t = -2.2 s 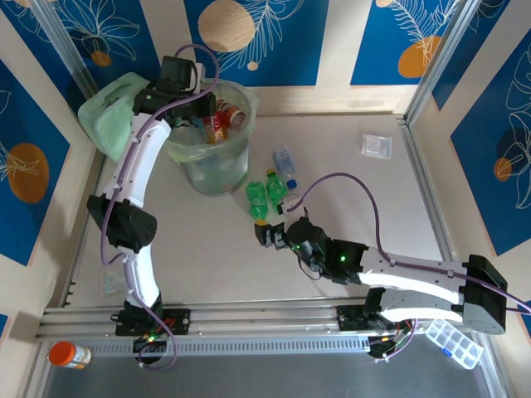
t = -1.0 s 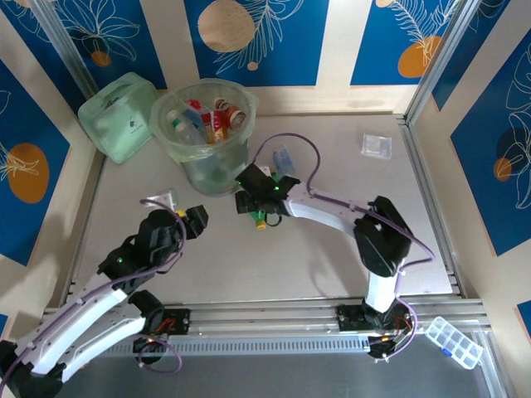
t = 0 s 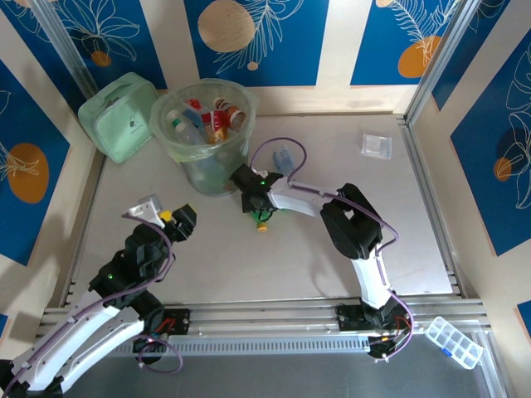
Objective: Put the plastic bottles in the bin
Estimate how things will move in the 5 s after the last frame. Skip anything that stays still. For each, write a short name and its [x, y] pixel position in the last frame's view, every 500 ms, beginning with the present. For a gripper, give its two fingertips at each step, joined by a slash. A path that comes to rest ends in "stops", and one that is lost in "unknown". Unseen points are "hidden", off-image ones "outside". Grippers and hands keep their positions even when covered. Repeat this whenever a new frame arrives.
green bottle with yellow cap: [259, 206] [254, 215] [249, 223] [243, 227] [237, 221] [207, 149] [199, 118] [189, 111] [191, 123] [192, 127] [186, 130]
robot's left gripper: [170, 211]/[188, 205] [190, 212]/[214, 208] [231, 210]/[247, 214] [239, 208]/[246, 212] [237, 205]/[245, 209] [193, 131]/[211, 129] [183, 98]/[201, 92] [164, 86]/[180, 78] [174, 106]/[190, 99] [176, 113]/[196, 104] [160, 96]/[180, 90]
robot's right gripper: [252, 204]/[268, 203] [253, 214]/[268, 209] [248, 226]/[260, 218] [239, 234]/[250, 223] [235, 234]/[258, 215] [242, 225]/[268, 209] [241, 224]/[268, 209] [233, 235]/[258, 216] [231, 237]/[255, 218] stops

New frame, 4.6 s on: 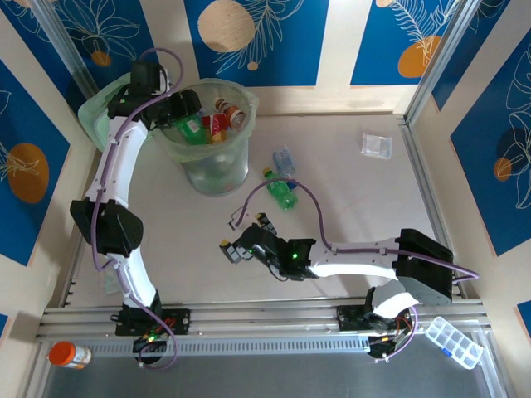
green bottle with yellow cap: [280, 190] [280, 190] [280, 190] [280, 190] [280, 190] [280, 190] [279, 189] [275, 193] [268, 199] [262, 202] [256, 203]
robot's left gripper: [172, 113]/[194, 105] [165, 97]/[177, 93] [171, 116]/[183, 113] [155, 101]/[173, 96] [205, 180]/[219, 178] [210, 205]/[223, 204] [214, 202]/[227, 201] [214, 203]/[228, 202] [208, 204]/[232, 201] [239, 205]/[249, 198] [252, 198]/[255, 195]
robot's right gripper: [228, 239]/[252, 219] [228, 239]/[252, 219] [228, 238]/[252, 219] [233, 230]/[258, 212] [266, 203]/[293, 196] [272, 176]/[296, 174] [276, 195]/[297, 190] [277, 195]/[291, 191] [273, 207]/[287, 203] [261, 218]/[273, 214] [255, 216]/[266, 212]

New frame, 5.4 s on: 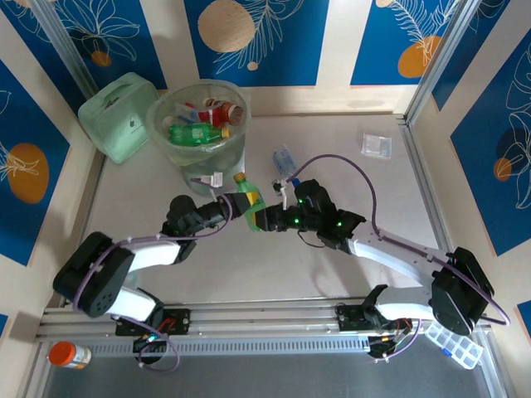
green bottle with yellow cap: [251, 204] [226, 164] [200, 113] [185, 97] hidden [191, 98] stops
robot's left gripper: [253, 195]/[256, 196] [228, 169]/[240, 170] [181, 70]/[202, 71] [168, 77]/[188, 81] [182, 92]/[200, 98] [189, 93]/[216, 103] [184, 88]/[213, 98] [176, 92]/[196, 98] [173, 94]/[194, 98] [176, 103]/[206, 106] [199, 185]/[221, 182]
robot's right gripper: [256, 214]/[267, 210] [258, 211]/[278, 199] [257, 222]/[279, 211] [244, 239]/[267, 222] [241, 237]/[265, 220] [242, 235]/[266, 218] [242, 234]/[267, 217] [243, 235]/[267, 218] [244, 233]/[270, 216] [259, 206]/[287, 196] [270, 158]/[296, 158]

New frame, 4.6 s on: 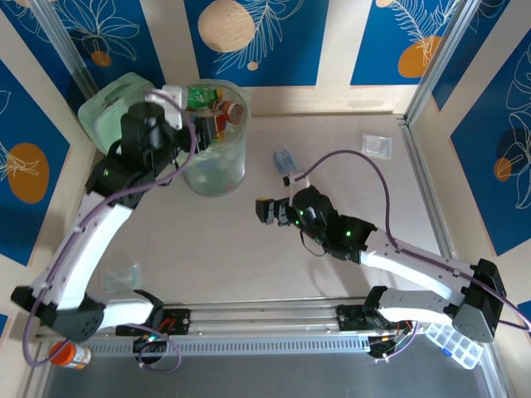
clear bottle with blue cap: [285, 165] [286, 165] [286, 165] [285, 171] [280, 185] [272, 211] [269, 213] [268, 207] [230, 122] [217, 87] [201, 99]
robot's left gripper: [180, 115]/[209, 117] [199, 197]/[221, 193] [203, 207]/[221, 207] [200, 205]/[218, 205] [208, 206]/[229, 207] [238, 199]/[256, 203] [256, 203]/[271, 206] [256, 193]/[269, 196] [202, 99]/[225, 104] [209, 65]/[225, 77] [193, 78]/[207, 89]
robot's right gripper: [262, 199]/[290, 192] [269, 154]/[295, 153] [274, 165]/[297, 159] [285, 172]/[298, 168] [277, 176]/[290, 175] [258, 217]/[270, 209] [257, 219]/[270, 210] [253, 222]/[277, 205] [261, 226]/[283, 207] [257, 232]/[277, 212] [255, 233]/[276, 213]

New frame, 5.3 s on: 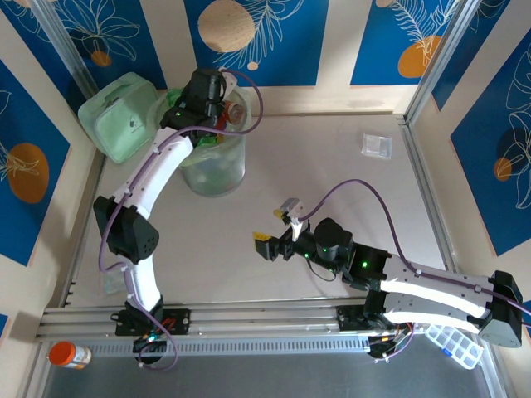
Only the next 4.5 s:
robot's left gripper: [197, 89]/[210, 100] [192, 85]/[216, 102] [185, 57]/[221, 71] [184, 90]/[211, 94] [185, 92]/[217, 96] [168, 107]/[204, 114] [143, 181]/[179, 181] [153, 203]/[183, 204] [156, 183]/[184, 185] [160, 186]/[188, 189]
robot's right gripper: [255, 233]/[276, 213] [254, 233]/[275, 213] [251, 236]/[272, 216] [250, 237]/[271, 217] [250, 236]/[271, 217] [256, 228]/[281, 205] [312, 197]/[343, 183] [343, 199]/[372, 199] [336, 186]/[363, 186] [336, 187]/[362, 186]

